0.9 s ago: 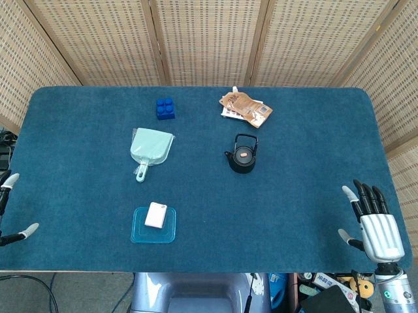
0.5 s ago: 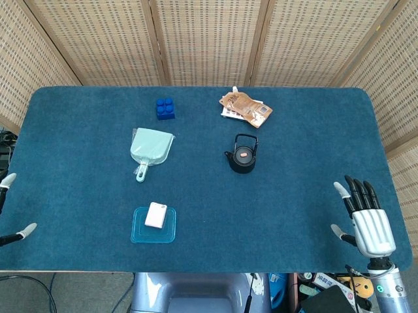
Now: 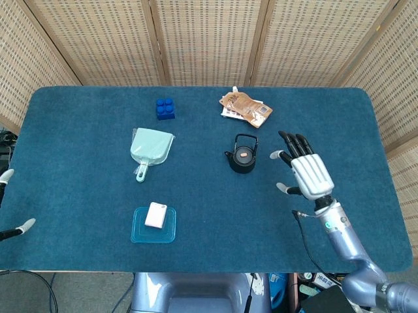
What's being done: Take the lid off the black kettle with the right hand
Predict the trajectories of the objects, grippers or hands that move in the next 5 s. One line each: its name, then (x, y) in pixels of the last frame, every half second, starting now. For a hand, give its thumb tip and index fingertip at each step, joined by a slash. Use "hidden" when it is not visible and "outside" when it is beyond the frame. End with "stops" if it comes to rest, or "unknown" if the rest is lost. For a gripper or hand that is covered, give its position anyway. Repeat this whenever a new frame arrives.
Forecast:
black kettle lid: (244, 155) (244, 155) (244, 155) (244, 155) (244, 155) (244, 155) (244, 155) (245, 154) (246, 154) (262, 167) (270, 180)
yellow tape roll: hidden hidden hidden hidden hidden hidden (388, 235) (382, 233) (378, 231) stops
right robot hand: (277, 185)/(270, 156) (244, 160)/(242, 142) (236, 158)/(235, 146) (238, 157)/(236, 148) (242, 157)/(241, 149) (243, 157)/(242, 151) (244, 157)/(243, 152) (245, 156)/(244, 151) (247, 156)/(245, 151) (262, 169)/(260, 164) (273, 185)/(269, 175)

